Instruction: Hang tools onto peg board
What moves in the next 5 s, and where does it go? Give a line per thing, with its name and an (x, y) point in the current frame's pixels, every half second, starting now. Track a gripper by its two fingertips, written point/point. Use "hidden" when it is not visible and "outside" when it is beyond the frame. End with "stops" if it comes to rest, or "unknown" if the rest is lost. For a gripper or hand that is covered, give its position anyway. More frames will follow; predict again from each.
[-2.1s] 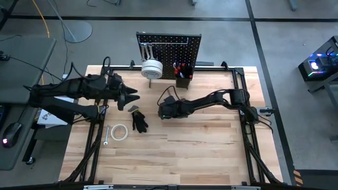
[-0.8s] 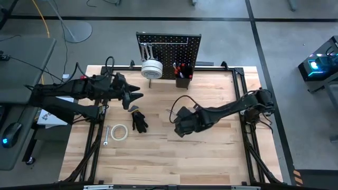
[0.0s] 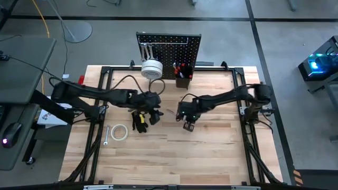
silver pen: (174, 114) (174, 114) (174, 114) hidden hidden hidden hidden hidden hidden hidden (175, 123)
robot's left gripper: (160, 107)/(163, 113) (167, 103)/(169, 110) (169, 107)/(169, 112) (166, 120)/(166, 120) (169, 122)/(169, 122) (171, 115)/(171, 115) (171, 112)/(171, 112) (170, 115)/(170, 115) (172, 121)/(172, 121) (171, 114)/(171, 114) (167, 112)/(167, 112)

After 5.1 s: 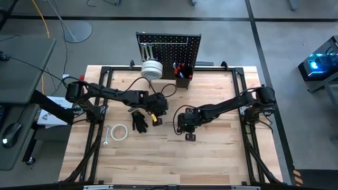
silver pen: (175, 123) (175, 123) (176, 123) (177, 124) (178, 124) hidden hidden hidden hidden hidden (172, 73)
robot's left gripper: (166, 113)/(166, 113) (166, 122)/(166, 122) (161, 124)/(161, 124) (131, 93)/(131, 93) (129, 91)/(129, 91) (138, 99)/(138, 99) (139, 103)/(139, 103) (137, 102)/(137, 102) (133, 98)/(133, 98) (132, 95)/(132, 95) (134, 94)/(134, 94)
robot's right gripper: (184, 129)/(184, 127) (184, 128)/(184, 121) (185, 128)/(185, 127) (188, 128)/(188, 128) (185, 123)/(185, 123) (189, 122)/(188, 117) (192, 125)/(192, 121) (191, 124)/(191, 124) (184, 125)/(184, 125) (185, 117)/(185, 117) (167, 81)/(167, 81)

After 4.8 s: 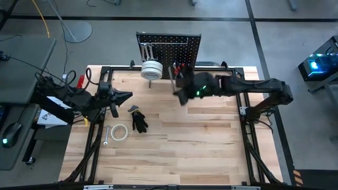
silver pen: (172, 81) (172, 61) (172, 87) (173, 85) (171, 90) (169, 94) (167, 98) (168, 100) stops
robot's left gripper: (132, 93)/(132, 93) (141, 93)/(141, 93) (146, 71)/(146, 73) (161, 93)/(161, 89) (156, 102)/(155, 99) (156, 105)/(156, 103) (162, 107)/(162, 104) stops
robot's right gripper: (174, 95)/(174, 95) (166, 77)/(166, 77) (172, 93)/(172, 93) (183, 80)/(183, 80) (180, 87)/(180, 87) (175, 90)/(175, 90) (173, 92)/(173, 92) stops

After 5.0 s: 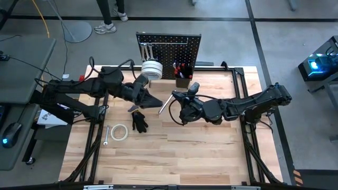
silver pen: (167, 102) (167, 103) (168, 103) (167, 101) (167, 96) (173, 89) (182, 81) (186, 75) (183, 74) stops
robot's left gripper: (162, 106)/(162, 104) (164, 110)/(164, 108) (167, 110)/(167, 108) (168, 114)/(168, 113) (164, 104)/(164, 104) (188, 93)/(188, 93) (197, 81)/(197, 81) (191, 79)/(191, 79) (192, 81)/(192, 80) (194, 74)/(193, 72) (196, 73)/(193, 68)
robot's right gripper: (173, 93)/(173, 93) (172, 94)/(172, 94) (172, 94)/(172, 94) (172, 93)/(172, 93) (181, 85)/(183, 83) (211, 74)/(215, 71) (215, 77)/(218, 75) (200, 81)/(204, 79) (195, 77)/(198, 75) stops

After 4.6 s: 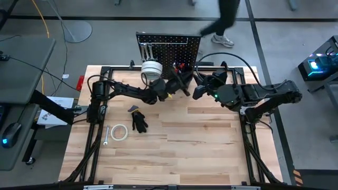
white tape roll: (119, 132) (119, 132) (119, 132) (119, 132) (119, 132) (119, 132) hidden (138, 95) (150, 81) (151, 82) (150, 76)
robot's left gripper: (195, 73)/(194, 71) (196, 71)/(192, 65) (194, 111)/(190, 107) (154, 124)/(158, 127) (122, 134)/(127, 138) (121, 135)/(126, 139) (126, 135)/(127, 136) (148, 95)/(149, 96) (155, 87)/(156, 88) (153, 88)/(153, 89) (153, 81)/(153, 82)
robot's right gripper: (194, 75)/(197, 74) (194, 75)/(197, 74) (200, 70)/(204, 68) (206, 68)/(209, 66) (206, 66)/(210, 64) (207, 65)/(210, 63) (207, 66)/(210, 64) (207, 66)/(210, 64) (207, 66)/(210, 64) (207, 68)/(211, 66) (206, 69)/(210, 67)

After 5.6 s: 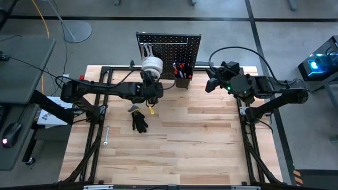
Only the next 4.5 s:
silver wrench: (107, 135) (107, 135) (107, 135) (107, 135) (107, 135) (107, 135) (107, 135) (108, 135) (133, 137) (135, 137)
robot's left gripper: (155, 80)/(156, 83) (156, 79)/(158, 86) (155, 79)/(157, 87) (151, 81)/(154, 89) (138, 111)/(140, 118) (106, 135)/(113, 139) (104, 135)/(112, 136) (107, 136)/(111, 136) (142, 136)/(142, 136) (141, 137)/(141, 137)

